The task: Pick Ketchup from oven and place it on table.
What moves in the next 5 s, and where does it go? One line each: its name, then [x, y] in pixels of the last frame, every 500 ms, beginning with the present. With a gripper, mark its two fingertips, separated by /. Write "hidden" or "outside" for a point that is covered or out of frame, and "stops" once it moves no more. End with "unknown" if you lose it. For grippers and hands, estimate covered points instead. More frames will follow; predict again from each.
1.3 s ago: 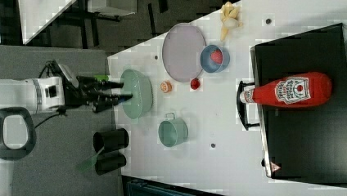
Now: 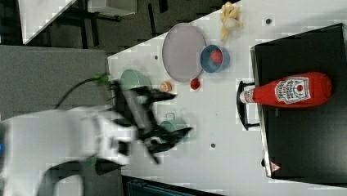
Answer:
red ketchup bottle: [290, 91] [290, 91] [289, 91] [289, 91] [274, 89] [243, 84] [206, 82] [146, 88] [137, 96] [183, 105] [197, 109]
black robot gripper: [177, 95]/[192, 128] [241, 89]/[254, 125] [257, 86]/[267, 118] [274, 82]/[280, 110] [268, 78]/[274, 104] [238, 71]/[247, 100] [201, 69]/[214, 96] [146, 77]/[159, 94] [138, 87]/[152, 99] [183, 98]/[195, 111] [168, 90]/[182, 104]

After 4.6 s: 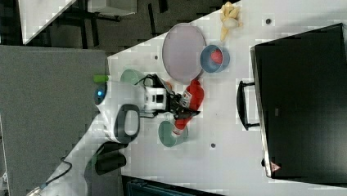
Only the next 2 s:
red ketchup bottle: [189, 106] [199, 109] [209, 112] [214, 114] [214, 114]
black robot gripper: [188, 100]/[200, 112] [166, 89]/[179, 103] [143, 78]/[158, 95] [113, 77]/[129, 96] [72, 88]/[89, 111]

